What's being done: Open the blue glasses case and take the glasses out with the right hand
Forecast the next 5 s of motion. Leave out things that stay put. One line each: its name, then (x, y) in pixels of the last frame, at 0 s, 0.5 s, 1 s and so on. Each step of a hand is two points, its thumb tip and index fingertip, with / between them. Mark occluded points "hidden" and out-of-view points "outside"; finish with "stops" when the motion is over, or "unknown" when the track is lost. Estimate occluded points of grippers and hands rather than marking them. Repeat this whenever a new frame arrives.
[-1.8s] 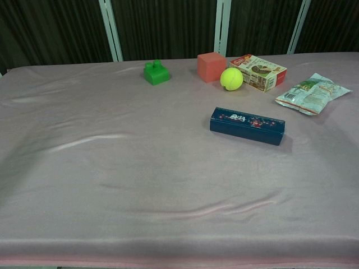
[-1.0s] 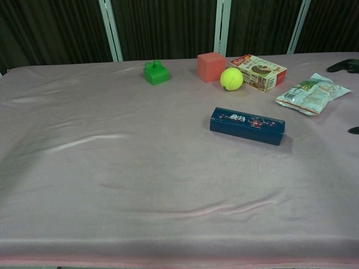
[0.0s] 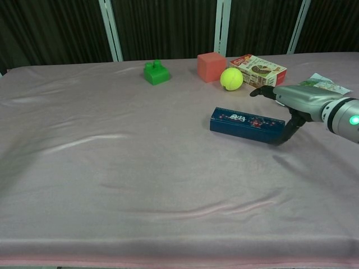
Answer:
blue glasses case: (247, 126) (244, 122) (242, 120) (242, 120) (242, 120) (242, 120) (242, 120) (241, 120) (240, 120) (237, 118) (236, 117)
right robot hand: (268, 143)/(250, 95) (264, 132)/(247, 88) (263, 123)/(246, 85) (264, 121)/(250, 101) (252, 115)/(242, 105) (256, 118)/(245, 107) (254, 119)/(243, 109) (252, 116)/(243, 109) (247, 110)/(241, 106) (237, 100)/(232, 90) (234, 110)/(225, 95)

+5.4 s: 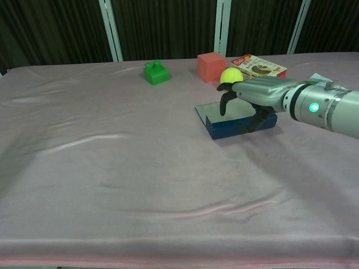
blue glasses case: (236, 118) (229, 121) (223, 130) (239, 140) (264, 141) (276, 130) (276, 128) (276, 128) (276, 128) (276, 128) (272, 124)
round wire-frame glasses: hidden hidden hidden (250, 134) (266, 129) (264, 118) (262, 117) (262, 117) (262, 117) (262, 116) (260, 111)
right robot hand: (238, 127)/(223, 115) (226, 139)/(213, 127) (240, 158)/(224, 140) (286, 164)/(266, 147) (312, 142)/(294, 132) (290, 114)/(278, 106) (276, 110)/(263, 100) (263, 111)/(252, 102) (257, 113)/(250, 107) (256, 113)/(251, 108) (254, 107)/(250, 101)

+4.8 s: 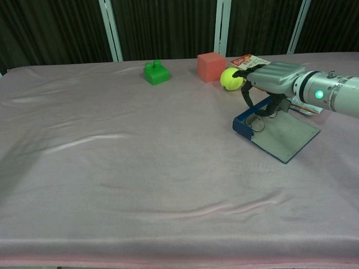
blue glasses case: (275, 128) (267, 118) (258, 110) (251, 99) (254, 94) (262, 94) (265, 101) (262, 105) stops
round wire-frame glasses: (262, 116) (258, 104) (252, 96) (251, 85) (256, 81) (264, 82) (291, 134) stops
right robot hand: (255, 113)/(251, 107) (252, 99)/(248, 93) (247, 90)/(245, 83) (247, 77)/(244, 69) (251, 72)/(248, 63) (259, 73)/(255, 63) (261, 80)/(257, 70) (257, 87)/(251, 75) (260, 97)/(248, 75) (259, 99)/(242, 73) (292, 119)/(280, 108)

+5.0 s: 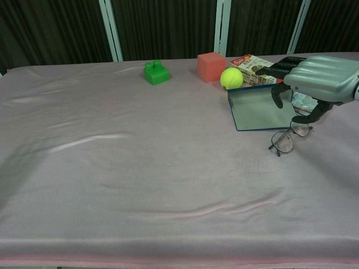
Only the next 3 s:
round wire-frame glasses: (291, 135) (291, 135) (290, 135) (287, 136) (251, 133) (185, 136) (158, 147)
right robot hand: (292, 119)/(280, 108) (292, 128)/(285, 121) (291, 132)/(287, 127) (286, 132)/(285, 129) (251, 129)/(250, 126) (187, 130)/(184, 126) (159, 136)/(154, 130)

